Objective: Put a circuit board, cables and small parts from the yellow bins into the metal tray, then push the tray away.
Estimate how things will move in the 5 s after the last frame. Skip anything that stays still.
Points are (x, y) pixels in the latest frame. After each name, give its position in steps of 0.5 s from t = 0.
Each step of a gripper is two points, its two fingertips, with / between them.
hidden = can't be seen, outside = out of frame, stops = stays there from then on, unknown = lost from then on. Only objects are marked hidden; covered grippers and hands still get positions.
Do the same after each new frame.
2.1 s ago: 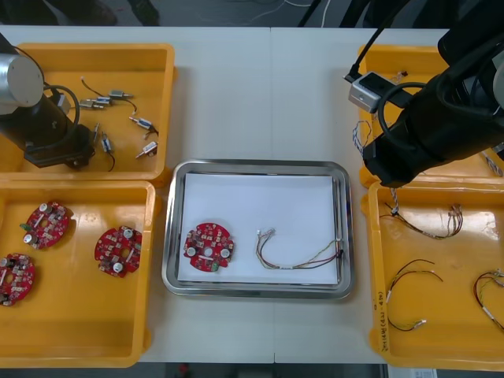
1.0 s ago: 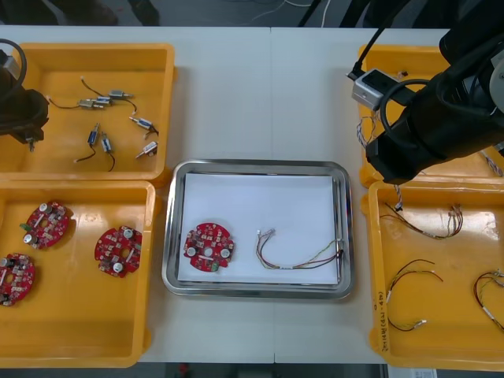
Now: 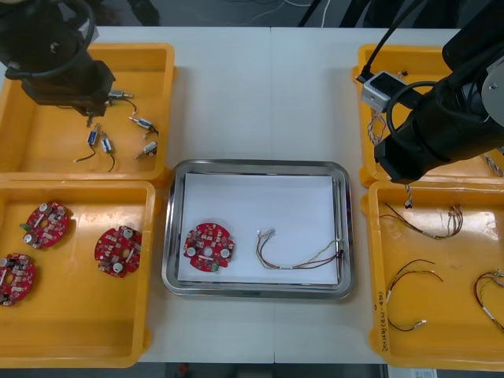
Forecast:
small blue and silver solenoid: (91, 116) hidden hidden hidden hidden hidden hidden hidden (205, 190) stops
grey and white twisted cable: (388, 158) (389, 158) (389, 158) (389, 158) (389, 159) (389, 159) (387, 162) (382, 167) (378, 171) hidden hidden
robot's left gripper: (101, 115)/(91, 115) (158, 122)/(150, 121) (191, 153)/(182, 152) (210, 182)/(202, 180) (212, 192)/(204, 190) (212, 196)/(198, 193) (216, 198)/(192, 192) (200, 181)/(174, 178) (157, 146)/(128, 145) (97, 129)/(68, 134) (80, 124)/(52, 125)
robot's right gripper: (385, 163)/(386, 162) (386, 163)/(387, 163) (386, 163)/(387, 163) (386, 163)/(387, 163) (387, 164)/(387, 163) (387, 165)/(388, 164) (387, 165)/(388, 164) (387, 165)/(388, 164) (383, 169)/(384, 169) (345, 189)/(345, 188) (301, 185)/(301, 184)

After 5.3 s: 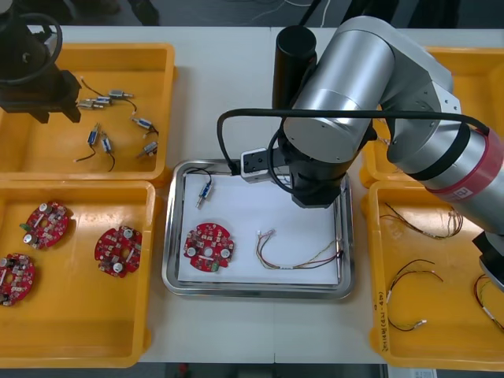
small blue and silver solenoid: (92, 139) (92, 139) (92, 139) (92, 139) (92, 139) (91, 139) (90, 139) (87, 138) (81, 139) (59, 124) (51, 122)
grey and white twisted cable: hidden (293, 191) (295, 199) (289, 199) (285, 198) stops
robot's left gripper: (78, 122)/(51, 122) (69, 124)/(44, 121) (78, 126)/(53, 124) (90, 132)/(67, 128) (94, 140)/(72, 135) (99, 141)/(77, 136) (101, 144)/(79, 139) (94, 142)/(87, 141) (93, 144)/(86, 143) (70, 130)/(62, 129) (61, 128)/(53, 125)
robot's right gripper: (303, 186)/(303, 185) (287, 190)/(287, 189) (284, 206)/(284, 205) (277, 205)/(277, 199) (278, 213)/(279, 189) (310, 189)/(313, 163) (332, 151)/(343, 124) (405, 165)/(425, 144) (459, 176)/(489, 167) (494, 188)/outside (498, 191)/outside

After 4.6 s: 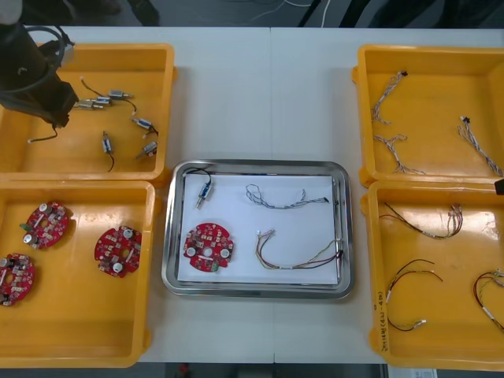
small blue and silver solenoid: (54, 120) (50, 122) (113, 129) (165, 146) (199, 175) (220, 194) (223, 196) (226, 197) stops
robot's left gripper: (65, 126)/(57, 124) (64, 126)/(55, 123) (126, 116)/(117, 114) (182, 149)/(173, 148) (213, 186)/(204, 184) (228, 194)/(220, 193) (236, 200)/(215, 197) (237, 198)/(213, 195) (209, 177)/(182, 177) (162, 146)/(134, 149) (108, 128)/(79, 135)
robot's right gripper: (497, 189)/outside (497, 193)/outside (483, 205)/outside (482, 212)/outside (482, 213)/outside (482, 213)/outside (482, 214)/outside (481, 217)/outside (477, 215)/outside (434, 220)/(458, 211) (369, 226)/(388, 208)

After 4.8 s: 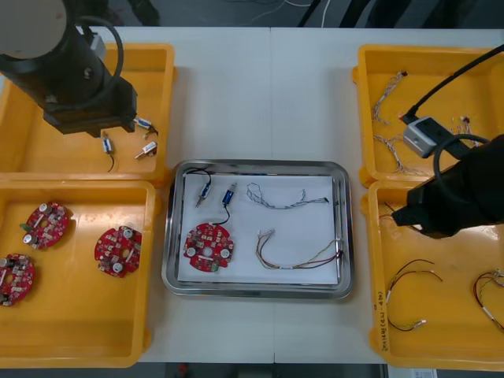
robot's left gripper: (131, 130)/(102, 135) (69, 150)/(38, 154) (40, 181)/(8, 186) (33, 198)/(0, 201) stops
robot's right gripper: (395, 219)/(416, 205) (328, 226)/(346, 207) (291, 234)/(309, 215) (266, 256)/(280, 233) (246, 276)/(257, 250) (250, 294)/(257, 266) (252, 304)/(257, 275) (249, 299)/(254, 272) (247, 298)/(253, 272) (247, 299)/(253, 272) (249, 294)/(253, 274)

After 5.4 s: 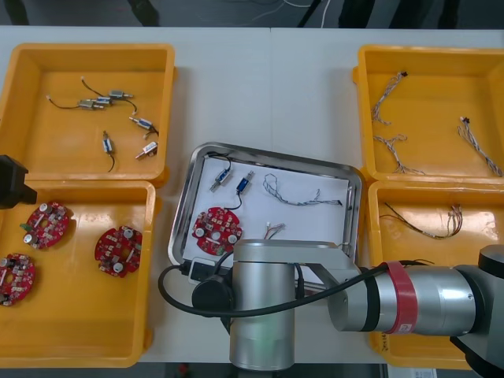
small blue and silver solenoid: (221, 176) (221, 176) (213, 178) (206, 167) (206, 148) (207, 132) (201, 124) (203, 108) (205, 93) (207, 81) (209, 72)
small blue and silver solenoid: (243, 186) (243, 186) (235, 187) (227, 176) (226, 157) (227, 140) (221, 129) (223, 114) (224, 99) (226, 87) (228, 77)
grey and white twisted cable: (299, 195) (299, 194) (293, 191) (283, 178) (282, 158) (282, 141) (276, 128) (276, 113) (276, 98) (277, 86) (279, 77)
metal tray with white liner: (266, 218) (266, 217) (261, 216) (254, 204) (254, 183) (254, 165) (254, 152) (255, 136) (256, 120) (257, 107) (258, 97)
round red circuit board: (217, 231) (217, 230) (213, 233) (206, 220) (206, 200) (208, 182) (206, 172) (207, 156) (208, 139) (210, 126) (212, 115)
multicoloured wire harness: (303, 251) (303, 250) (301, 248) (293, 232) (292, 209) (293, 191) (291, 175) (292, 159) (292, 144) (293, 131) (294, 120)
robot's right gripper: (250, 284)/(251, 275) (250, 283)/(252, 274) (250, 283)/(251, 275) (242, 267)/(243, 260) (242, 243)/(243, 236) (243, 223)/(244, 216) (244, 208)/(244, 202) (247, 193)/(247, 187) (241, 171)/(241, 166) (243, 158)/(243, 152) (245, 144)/(245, 138)

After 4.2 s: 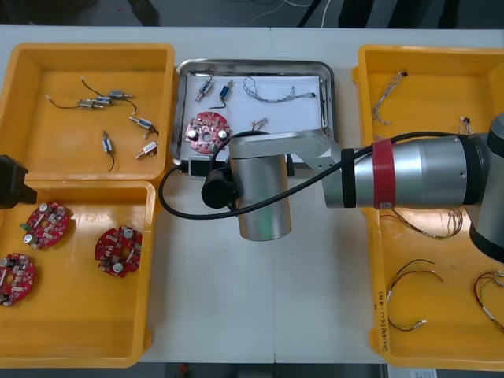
small blue and silver solenoid: (206, 87) (208, 77) (210, 68) (213, 60) (215, 59) (215, 60) hidden (215, 61) stops
small blue and silver solenoid: (224, 93) (227, 83) (229, 73) (232, 65) (234, 64) (234, 65) hidden (234, 65) stops
grey and white twisted cable: (276, 92) (278, 82) (280, 73) (283, 65) (284, 64) (284, 65) hidden (284, 65) stops
metal tray with white liner: (256, 113) (257, 103) (258, 93) (260, 84) stops
round red circuit board: (208, 132) (211, 122) (213, 111) (217, 103) (218, 102) (218, 103) hidden (218, 103) stops
multicoloured wire harness: (292, 138) (293, 127) (294, 116) (295, 107) stops
robot's right gripper: (242, 166)/(242, 160) (245, 151)/(244, 146) (244, 142)/(244, 137) (250, 133)/(250, 127) (250, 141)/(251, 118) (243, 156)/(248, 132) (241, 166)/(248, 139) (273, 169)/(290, 144) (355, 143)/(380, 133) (442, 157)/(471, 152) (475, 188)/outside

